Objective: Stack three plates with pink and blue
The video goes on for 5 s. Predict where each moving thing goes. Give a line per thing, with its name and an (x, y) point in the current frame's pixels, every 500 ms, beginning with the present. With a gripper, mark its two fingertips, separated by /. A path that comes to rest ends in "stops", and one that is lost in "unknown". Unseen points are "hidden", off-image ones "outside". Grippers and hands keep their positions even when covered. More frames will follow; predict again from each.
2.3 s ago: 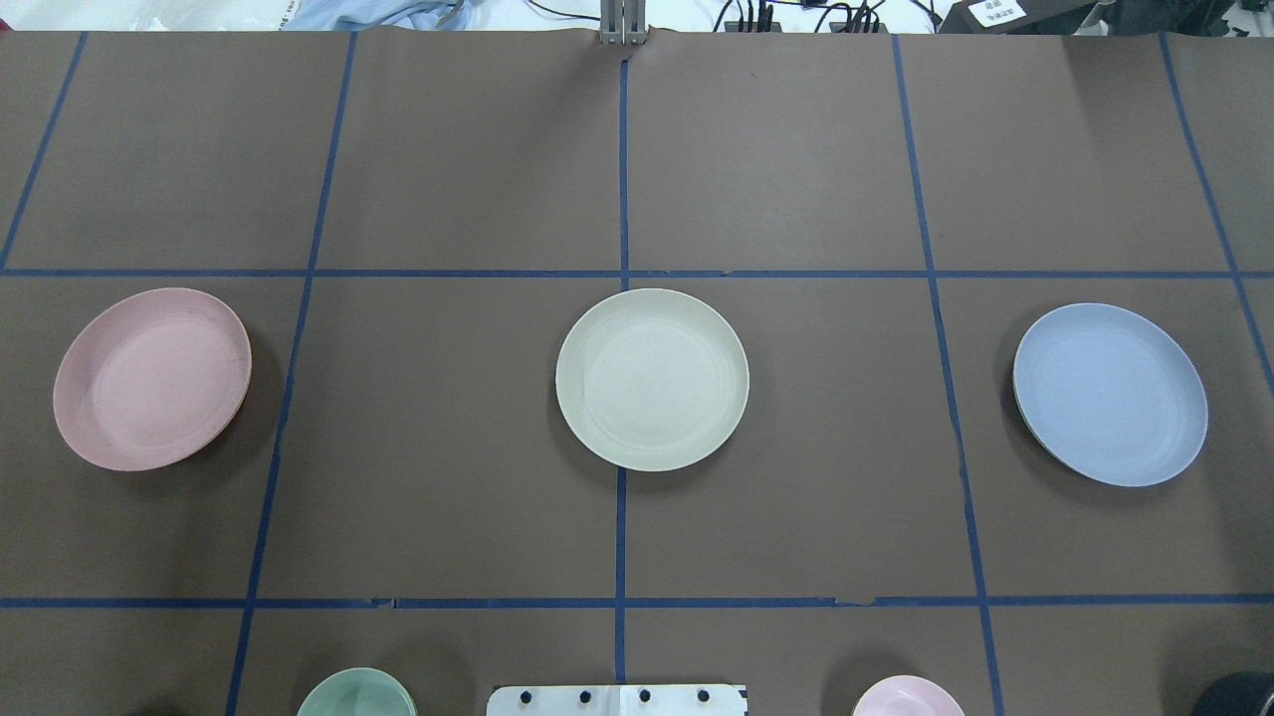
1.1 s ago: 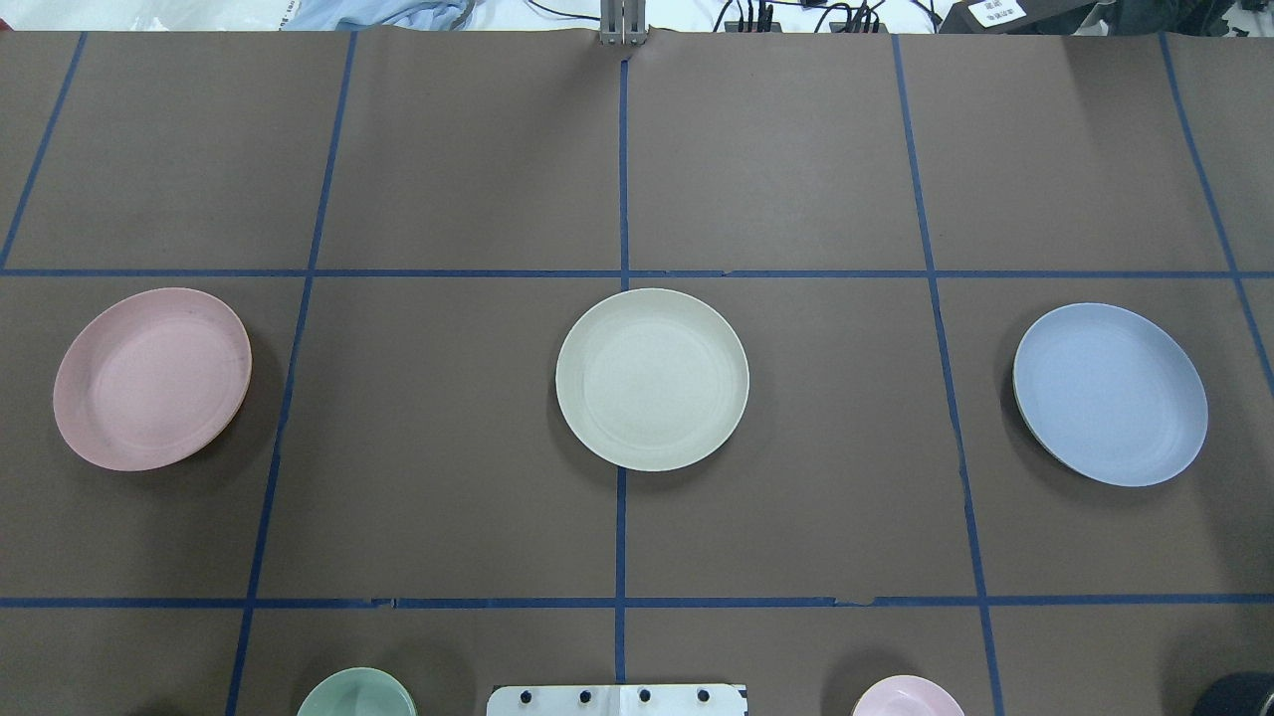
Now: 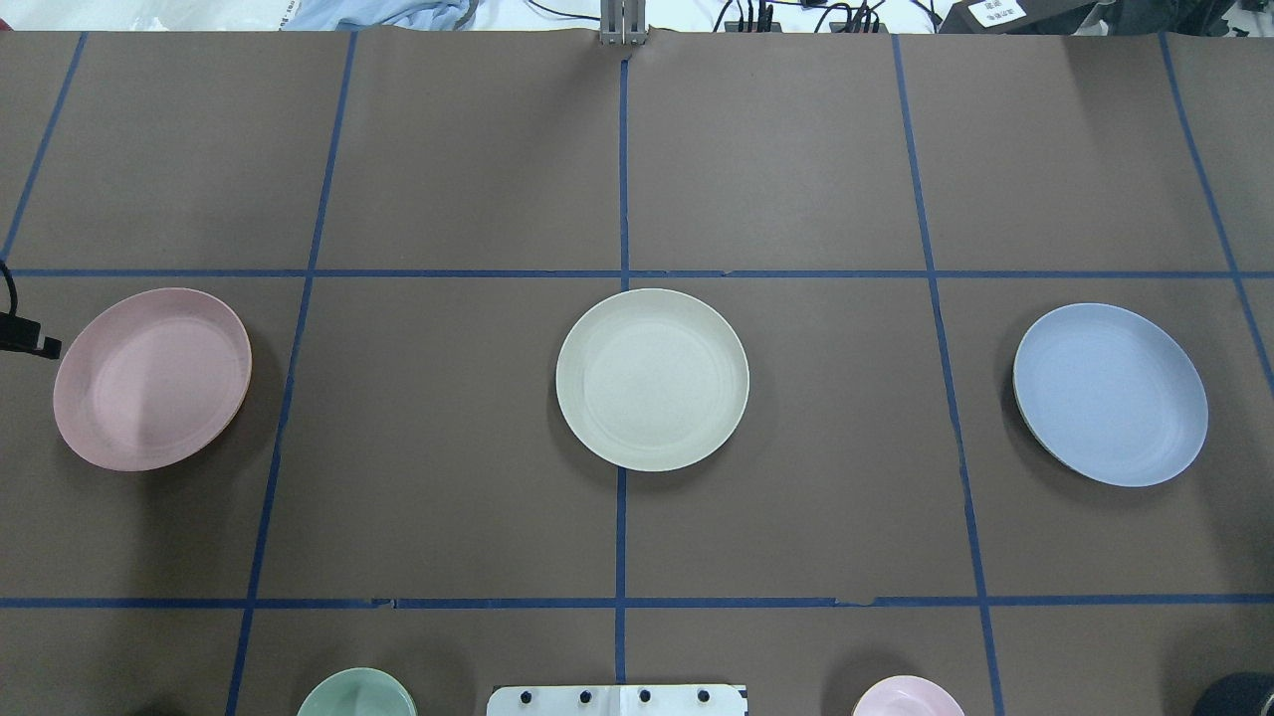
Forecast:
pink plate: (151, 378) (153, 378) (166, 375) (212, 339) (257, 303) (307, 270) (454, 306) (502, 326) (511, 331) (527, 348) (580, 378)
blue plate: (1111, 394) (1111, 394) (1111, 394) (1111, 394) (1111, 394) (1111, 394) (1111, 394) (1111, 394) (1112, 395) (1100, 406) (1081, 388)
robot's left gripper: outside/(55, 348) (42, 379)/(94, 377) (72, 386)/(86, 386) (81, 377)/(84, 377) (88, 325)/(91, 324) (200, 283)/(203, 282) (356, 335)/(360, 333) (392, 352)/(396, 351) (398, 353)/(401, 352) (408, 364)/(411, 363) (473, 402)/(476, 401)
robot's right gripper: outside outside outside outside outside (1231, 346)/outside (1187, 378)/(1251, 368) (1178, 392)/(1235, 382) (1178, 396)/(1197, 392) (1170, 398)/(1178, 396) (1160, 373)/(1163, 373)

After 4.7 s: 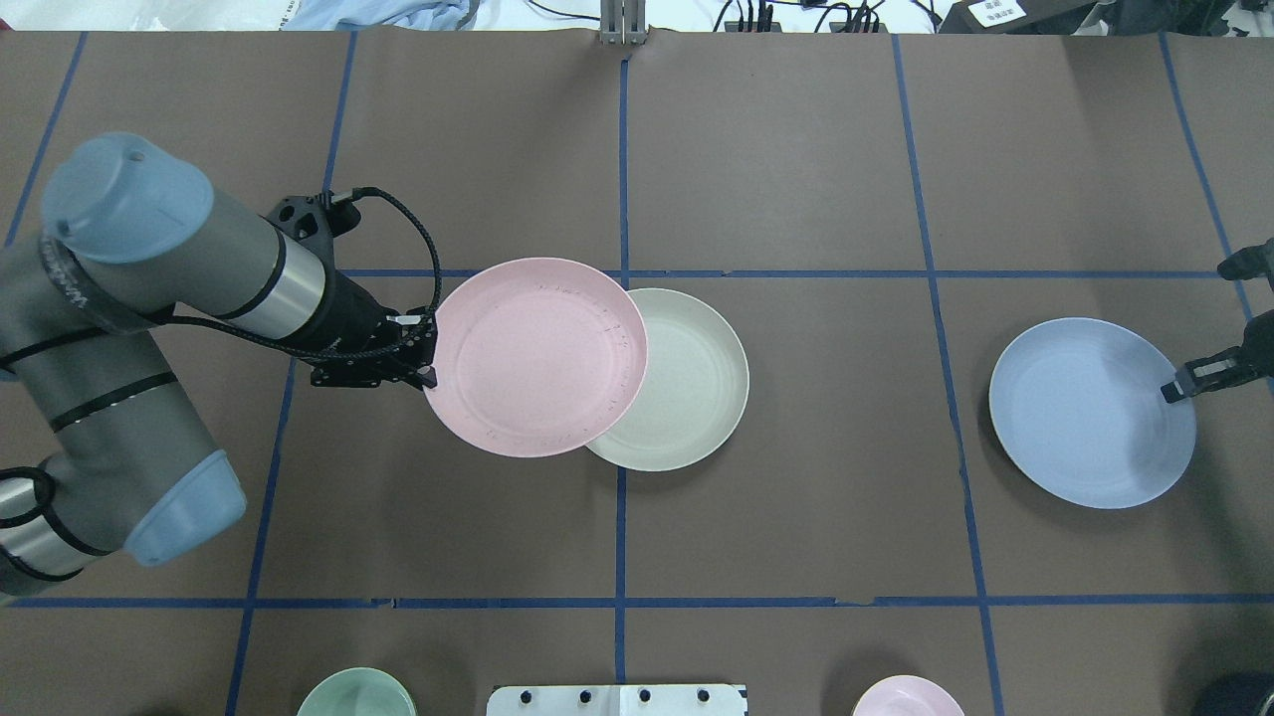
pink plate: (535, 356) (600, 384) (626, 376) (647, 376) (653, 376) (653, 376) (653, 376) (653, 376) (653, 376) hidden hidden
blue plate: (1093, 412) (1075, 376) (1066, 353) (1056, 334) (1020, 302) (916, 295) (774, 309) (671, 352) (657, 372) stops
robot's left gripper: (428, 379)/(432, 378) (499, 408)/(503, 407) (542, 395)/(545, 393) (550, 392)/(559, 388) (521, 397)/(579, 369) (445, 351)/(516, 329) (331, 310)/(407, 310) (301, 308)/(377, 313) (299, 310)/(374, 315) (294, 311)/(370, 316) (205, 274)/(281, 290)
robot's right gripper: (1164, 394)/(1170, 393) (1156, 355)/(1159, 354) (1143, 326)/(1145, 326) (1139, 320)/(1141, 320) (1116, 297)/(1119, 297) (1010, 284)/(1013, 285) (870, 310)/(873, 311) (763, 355)/(767, 355) (747, 365)/(753, 366) (738, 338)/(795, 350) (853, 285)/(925, 294)

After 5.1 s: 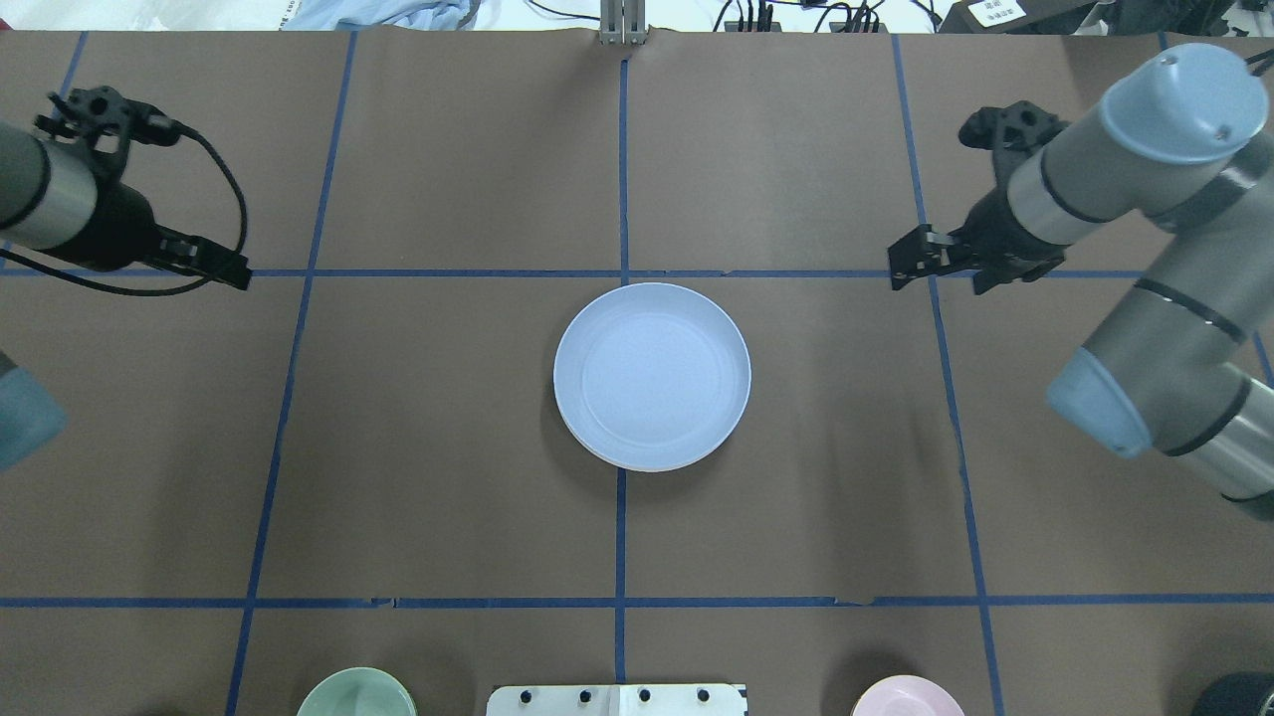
robot's left gripper: (170, 260)/(247, 280) outside outside outside outside outside outside outside outside stops
robot's right gripper: (892, 285)/(966, 289) (1114, 299)/(1189, 279) (1248, 348)/outside outside outside outside outside stops

